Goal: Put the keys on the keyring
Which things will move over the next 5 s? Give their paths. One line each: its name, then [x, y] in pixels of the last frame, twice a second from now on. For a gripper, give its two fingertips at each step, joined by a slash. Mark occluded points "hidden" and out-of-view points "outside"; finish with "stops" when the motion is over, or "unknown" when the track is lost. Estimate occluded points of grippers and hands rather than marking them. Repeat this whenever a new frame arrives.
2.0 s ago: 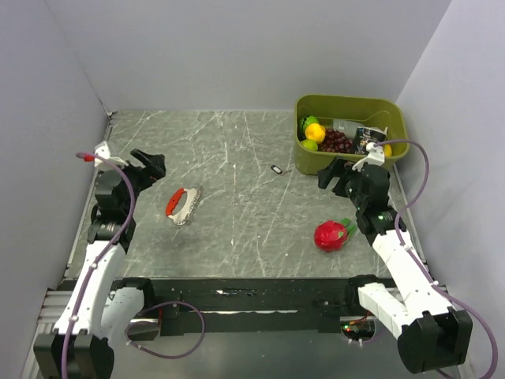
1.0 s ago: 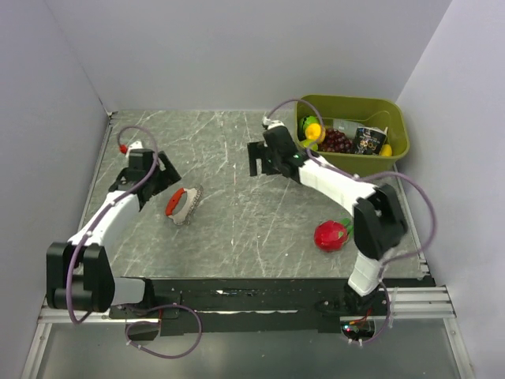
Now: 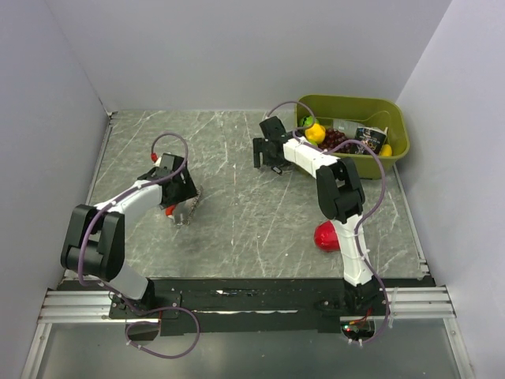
metal keyring holder with red handle: [183, 205] [183, 205] [183, 205] [183, 205] [189, 206] [194, 208] [196, 208] [196, 209] [196, 209] [208, 214] [209, 214]
small key with black tag: [276, 169] [276, 172] [268, 193] [267, 197] stops
robot's left gripper: [172, 204]/[192, 196] [174, 209]/[194, 202] [174, 207]/[195, 199] [181, 201]/[201, 194] [196, 202]/[216, 198] [195, 186]/[219, 180] [190, 207]/[214, 199] [191, 202]/[215, 195] [201, 204]/[219, 200] [208, 208]/[231, 205] [180, 197]/[200, 186]
robot's right gripper: [259, 167]/[280, 166] [265, 172]/[276, 171] [257, 192]/[268, 192] [256, 181]/[270, 181] [265, 196]/[282, 195] [263, 175]/[283, 173] [279, 203]/[299, 197] [274, 211]/[295, 209] [273, 214]/[295, 212] [271, 211]/[293, 209] [269, 211]/[290, 208]

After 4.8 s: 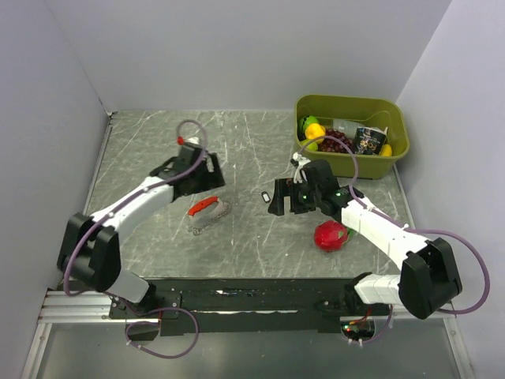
metal keyring holder with red handle: [209, 214] [209, 214] [209, 214] [215, 210] [217, 209] [216, 210] [215, 211] [217, 214] [219, 217] stops
robot's left gripper: [199, 189]/[222, 182] [175, 223]/[190, 210] [180, 227]/[188, 220] [195, 221]/[195, 221] [200, 214]/[200, 214] [186, 209]/[201, 205] [213, 197]/[228, 195] [220, 204]/[234, 202] [222, 212]/[238, 209] [198, 196]/[218, 189] [170, 211]/[188, 198]
robot's right gripper: [269, 210]/[291, 207] [267, 213]/[288, 210] [267, 214]/[287, 211] [267, 214]/[288, 211] [267, 214]/[288, 211] [267, 214]/[288, 211] [267, 215]/[288, 212] [268, 215]/[289, 212] [267, 215]/[288, 212] [265, 215]/[286, 212] [259, 216]/[280, 212]

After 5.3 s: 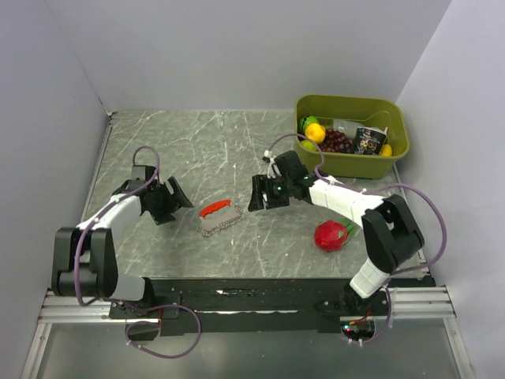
robot's left gripper: [175, 218]/[192, 206] [193, 207]/[214, 202] [197, 211]/[218, 210] [205, 208]/[218, 208] [205, 210]/[214, 209] [204, 217]/[211, 217] [191, 228]/[211, 228] [196, 222]/[218, 221] [188, 226]/[205, 217] [191, 226]/[205, 215] [189, 222]/[202, 211]
robot's right gripper: [249, 210]/[266, 207] [237, 222]/[249, 222] [231, 222]/[241, 224] [232, 222]/[243, 224] [238, 220]/[249, 220] [241, 220]/[252, 219] [242, 219]/[255, 217] [242, 219]/[255, 216] [240, 222]/[253, 218] [229, 243]/[241, 234] [221, 244]/[233, 235]

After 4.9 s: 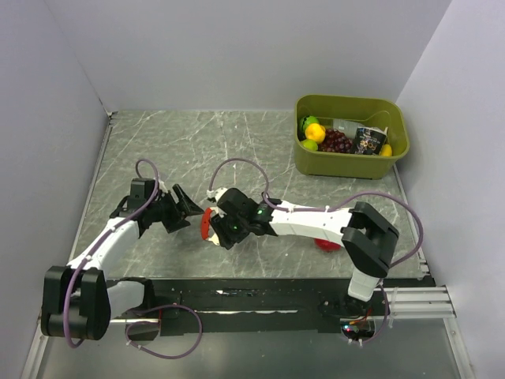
metal keyring holder with red handle: [216, 223] [216, 223] [216, 223] [216, 223] [216, 223] [217, 224] [223, 225] [224, 232] [224, 232] [228, 231] [232, 230]
robot's left gripper: [189, 223]/[202, 211] [188, 219]/[201, 207] [188, 220]/[201, 208] [188, 214]/[200, 202] [187, 213]/[199, 200] [185, 216]/[197, 203] [185, 216]/[198, 204] [188, 220]/[200, 207] [191, 227]/[204, 214] [213, 230]/[228, 220] [220, 218]/[234, 208]
robot's right gripper: [221, 244]/[233, 235] [240, 225]/[253, 218] [226, 233]/[237, 223] [217, 244]/[226, 237] [217, 246]/[223, 241] [223, 247]/[223, 247] [238, 240]/[238, 240] [233, 253]/[243, 244] [236, 236]/[248, 229] [235, 245]/[247, 239] [222, 251]/[233, 244]

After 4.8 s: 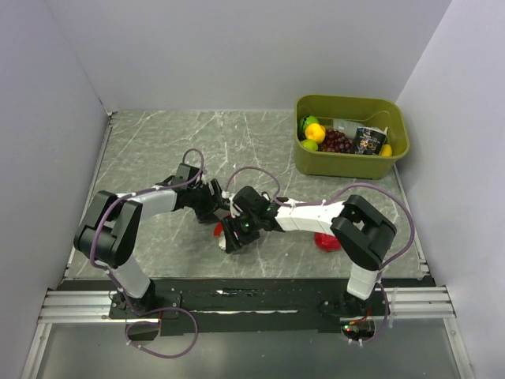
metal keyring holder with red handle: [232, 230] [233, 229] [234, 229] [236, 228] [247, 229] [251, 230] [251, 230] [250, 233] stops
robot's left gripper: [219, 220]/[234, 210] [212, 212]/[228, 203] [203, 236]/[219, 226] [214, 232]/[228, 221] [228, 221]/[242, 211] [226, 207]/[242, 199] [210, 240]/[226, 230] [218, 237]/[232, 227] [223, 227]/[237, 217] [214, 220]/[229, 211] [210, 232]/[222, 222]
robot's right gripper: [227, 252]/[238, 246] [224, 237]/[236, 231] [239, 217]/[251, 213] [240, 221]/[253, 218] [247, 235]/[260, 234] [241, 218]/[255, 216] [253, 218]/[268, 216] [255, 229]/[269, 228] [252, 234]/[265, 234] [244, 220]/[255, 218] [227, 221]/[234, 217]

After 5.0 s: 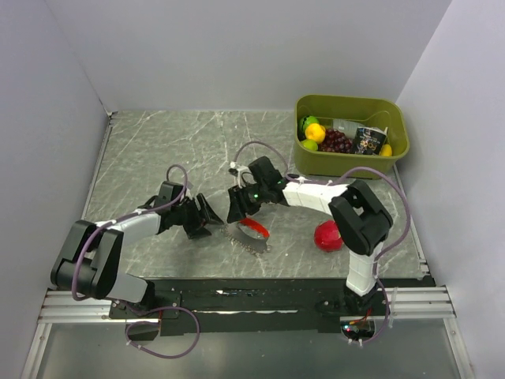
metal keyring holder with red handle: [249, 235] [249, 235] [249, 235] [248, 235] [246, 237] [244, 235] [243, 235] [235, 234] [229, 233] stops
robot's left gripper: [210, 233]/[222, 223] [204, 226]/[216, 215] [204, 230]/[216, 220] [204, 230]/[216, 219] [204, 228]/[216, 218] [202, 210]/[214, 203] [207, 200]/[215, 197] [213, 204]/[222, 204] [204, 204]/[216, 203] [189, 225]/[201, 217] [174, 230]/[187, 216]
robot's right gripper: [228, 221]/[235, 217] [223, 224]/[229, 220] [223, 225]/[227, 222] [223, 226]/[226, 224] [224, 226]/[224, 226] [225, 217]/[225, 217] [225, 220]/[225, 220] [222, 208]/[222, 208] [225, 211]/[225, 211] [207, 215]/[218, 209] [203, 226]/[213, 219]

